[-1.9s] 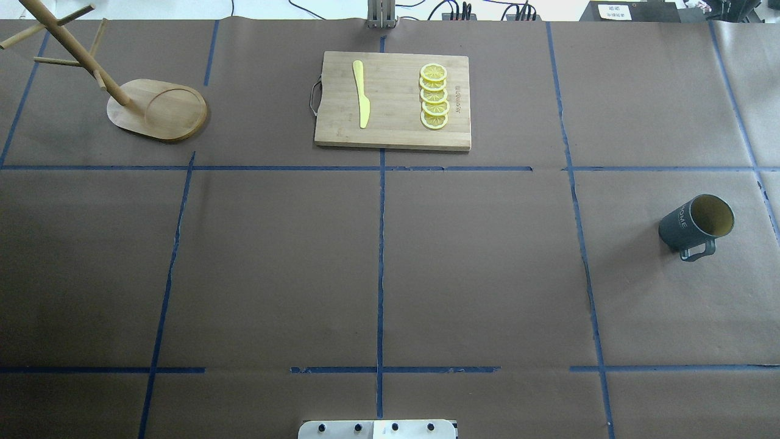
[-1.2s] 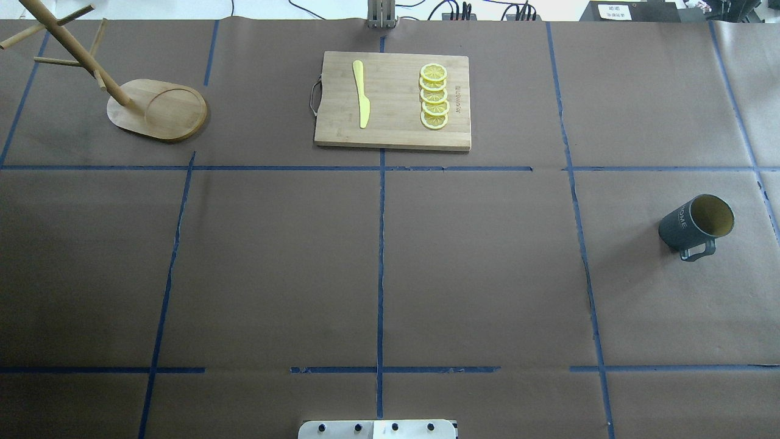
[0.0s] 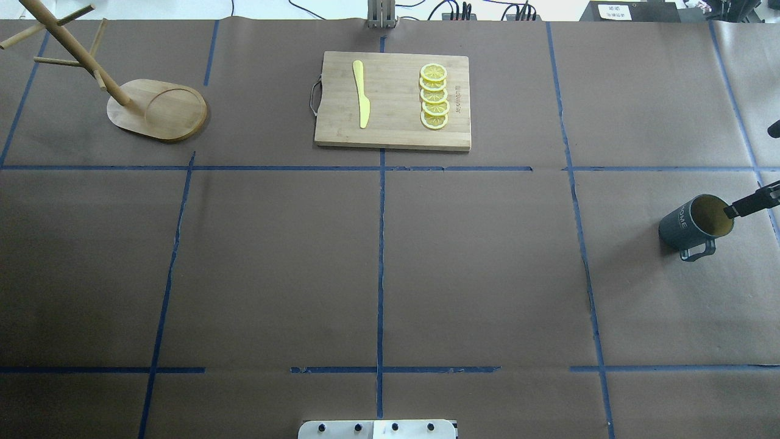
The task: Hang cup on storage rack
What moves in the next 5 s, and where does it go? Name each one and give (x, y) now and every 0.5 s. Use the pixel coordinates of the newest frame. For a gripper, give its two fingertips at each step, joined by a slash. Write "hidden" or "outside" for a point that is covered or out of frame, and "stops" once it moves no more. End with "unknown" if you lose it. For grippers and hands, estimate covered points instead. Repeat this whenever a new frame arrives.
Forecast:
dark blue-grey mug: (696, 226) (696, 226) (696, 226) (696, 226) (692, 224) (646, 199) (581, 199) (515, 200) (433, 216) (382, 229) (379, 235)
robot's right gripper: (727, 208)/(765, 192) (715, 217)/(753, 201) (705, 224)/(740, 209) (711, 217)/(717, 215) (708, 212)/(710, 211) (664, 195)/(666, 195) (583, 197)/(585, 197) (499, 206)/(501, 207) (440, 228)/(442, 229) (396, 241)/(398, 242) (390, 245)/(400, 252)

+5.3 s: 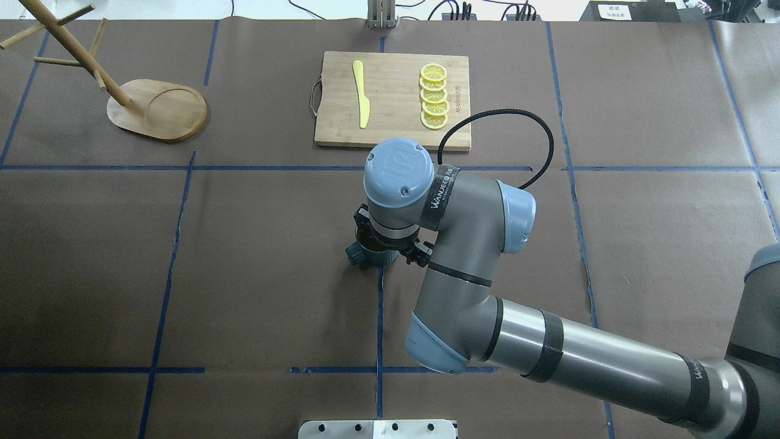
robot's left gripper: outside outside outside outside outside outside outside (51, 140)/(74, 169) (172, 175)/(192, 205) (270, 214)/(293, 249) (328, 244)/(353, 280)
robot's right gripper: (381, 239)/(407, 255) (381, 211)/(427, 234) (472, 156)/(524, 169) (645, 137)/(699, 136) outside outside outside outside outside outside outside

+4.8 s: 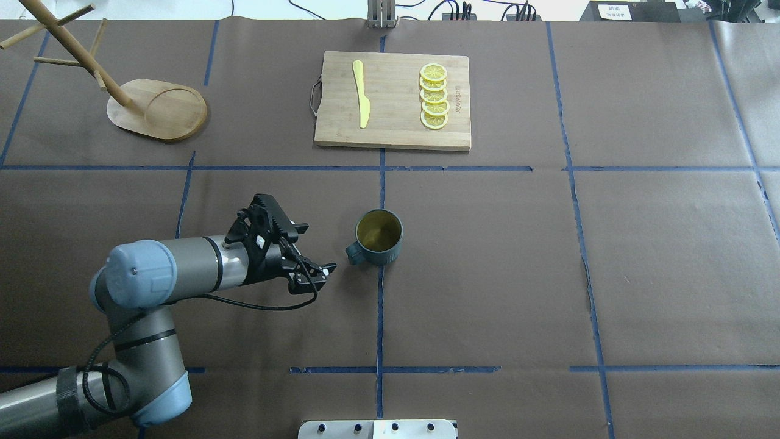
dark blue-grey mug: (377, 238) (377, 238) (377, 238) (377, 238) (381, 233) (387, 223) (375, 191) (344, 139) (301, 79) (258, 18) (180, 4)
robot's left gripper: (317, 236)/(342, 272) (340, 247)/(366, 284) (344, 241)/(370, 274) (351, 241)/(373, 270) (361, 250)/(368, 258) (369, 241)/(375, 248) (363, 214)/(371, 216) (343, 168)/(350, 163) (308, 94)/(309, 82) (262, 25)/(257, 10) outside

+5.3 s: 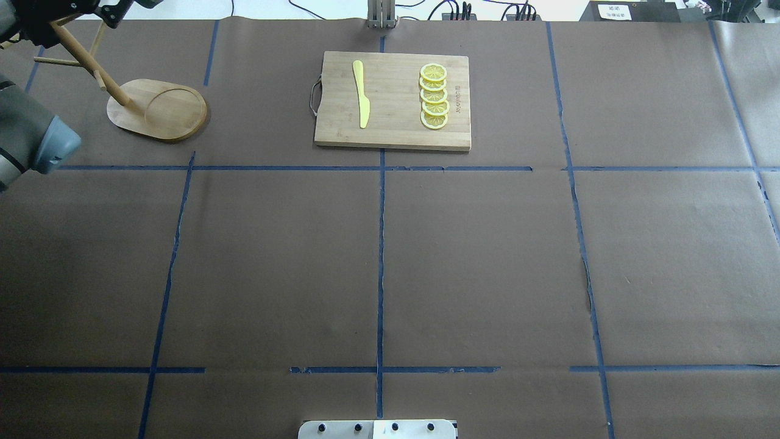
dark blue-grey mug: (136, 0) (120, 1) (113, 6) (106, 12) (100, 18) (98, 21) stops
robot's left gripper: outside outside (102, 1)/outside (99, 7)/outside (92, 18)/(84, 6) (89, 26)/(81, 14) (94, 41)/(70, 7) (96, 49)/outside (93, 50)/outside (85, 75)/(65, 15) (58, 81)/(61, 40)

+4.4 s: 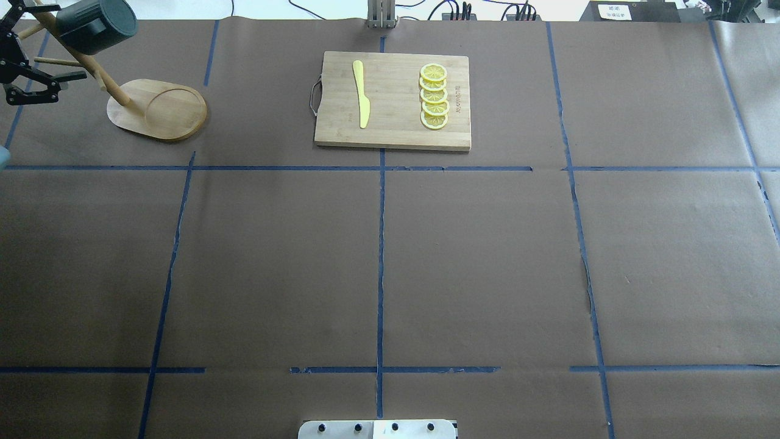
robot's left gripper: (88, 70)/(63, 9) (60, 81)/(61, 36) (40, 92)/(56, 70) (7, 90)/(33, 85) outside outside outside outside outside stops

